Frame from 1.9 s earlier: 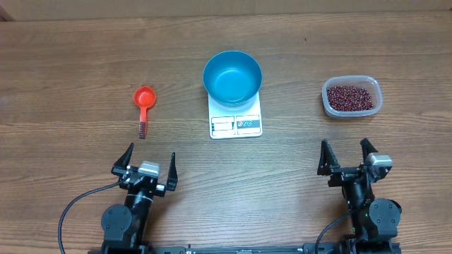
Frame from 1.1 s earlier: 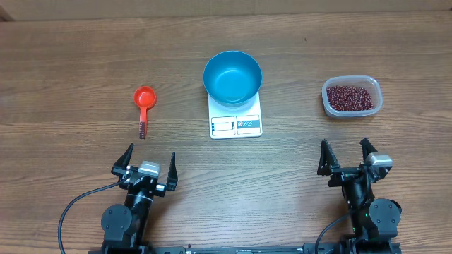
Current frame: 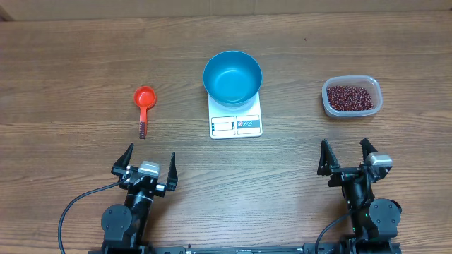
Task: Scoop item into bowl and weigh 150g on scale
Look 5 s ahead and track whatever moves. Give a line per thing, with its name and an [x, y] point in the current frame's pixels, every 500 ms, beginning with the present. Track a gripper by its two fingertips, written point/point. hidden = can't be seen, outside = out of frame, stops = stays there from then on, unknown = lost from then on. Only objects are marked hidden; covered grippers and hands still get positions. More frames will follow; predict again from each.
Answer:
robot's left gripper: [134, 145]/[173, 154] [134, 145]/[173, 154] [134, 145]/[173, 154] [134, 145]/[173, 153] [130, 145]/[170, 154] [129, 143]/[169, 151] [131, 127]/[170, 135] [142, 113]/[178, 121] [149, 106]/[184, 114] [120, 94]/[154, 92] [114, 96]/[139, 87]

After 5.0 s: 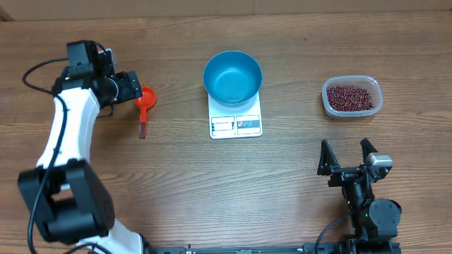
red measuring scoop: [144, 108] [145, 108] [145, 108] [145, 107] [149, 106] [143, 96] [131, 80] [144, 92] [156, 101] [160, 100] [164, 99]
robot's left gripper: [114, 96]/[139, 87] [130, 98]/[148, 92] [132, 97]/[141, 94] [131, 97]/[138, 95] [141, 96]/[141, 96] [132, 84]/[132, 84] [113, 79]/[113, 78] [127, 105]/[127, 104] [142, 106]/[142, 106] [149, 102]/[149, 102] [147, 103]/[147, 102]
robot's right gripper: [326, 142]/[362, 140] [326, 141]/[362, 140] [325, 141]/[362, 140] [326, 141]/[362, 140] [325, 141]/[362, 140] [325, 141]/[362, 140] [325, 142]/[362, 140] [326, 141]/[362, 140] [325, 141]/[362, 140] [315, 146]/[349, 139] [300, 159]/[325, 147]

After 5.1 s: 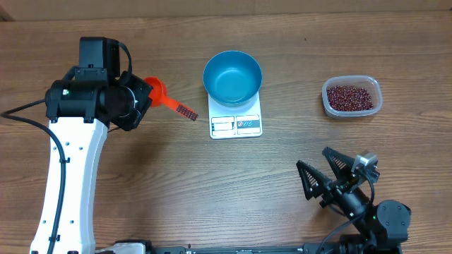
red measuring scoop: [165, 99] [169, 99] [173, 99] [184, 100] [204, 103] [215, 101] [218, 100] [222, 102] [223, 102] stops
robot's left gripper: [147, 103]/[147, 102] [147, 102]/[147, 102] [149, 103]/[149, 103] [170, 107]/[170, 107] [187, 107]/[187, 107] [197, 104]/[197, 104] [199, 104]/[199, 104] [203, 106]/[203, 106] [203, 107]/[203, 106] [200, 114]/[207, 100] [196, 103]/[208, 84]
robot's right gripper: [300, 163]/[324, 150] [299, 146]/[320, 142] [285, 100]/[301, 107] [244, 100]/[255, 102] [229, 105]/[238, 109] [226, 102]/[233, 106] [227, 103]/[232, 106] [227, 103]/[231, 105] [228, 103]/[230, 104] [229, 104]/[229, 104] [232, 106]/[232, 106]

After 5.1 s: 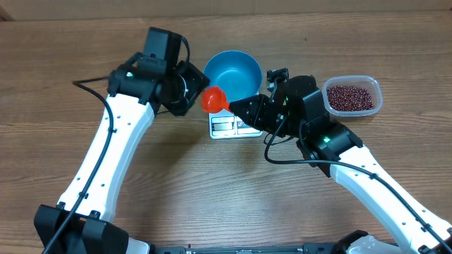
red measuring scoop: [225, 105] [240, 104] [266, 100] [305, 95] [338, 91] [351, 91] stops
robot's left gripper: [192, 98]/[205, 81] [184, 79]/[201, 71] [179, 67]/[207, 62] [176, 67]/[209, 64] [212, 80]/[215, 80] [242, 119]/[242, 119] [244, 122]/[244, 122] [239, 120]/[239, 120] stops
robot's right gripper: [233, 106]/[233, 106] [246, 105]/[246, 105] [272, 102]/[272, 102] [316, 102]/[316, 102] [353, 92]/[353, 92] [354, 94]/[354, 94] stops

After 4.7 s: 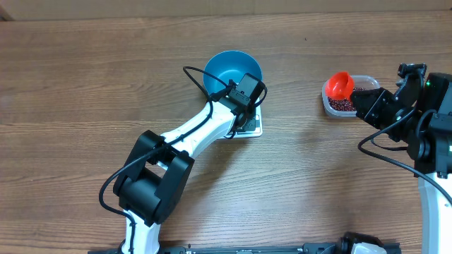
robot's left gripper: [239, 121]/[239, 121] [240, 122]/[240, 122] [240, 121]/[240, 121] [241, 123]/[241, 123] [239, 126]/[240, 126] [242, 91]/[243, 91] [203, 85]/[203, 85] [198, 92]/[198, 92] [195, 124]/[199, 125] [190, 120]/[214, 130] [183, 127]/[215, 140]

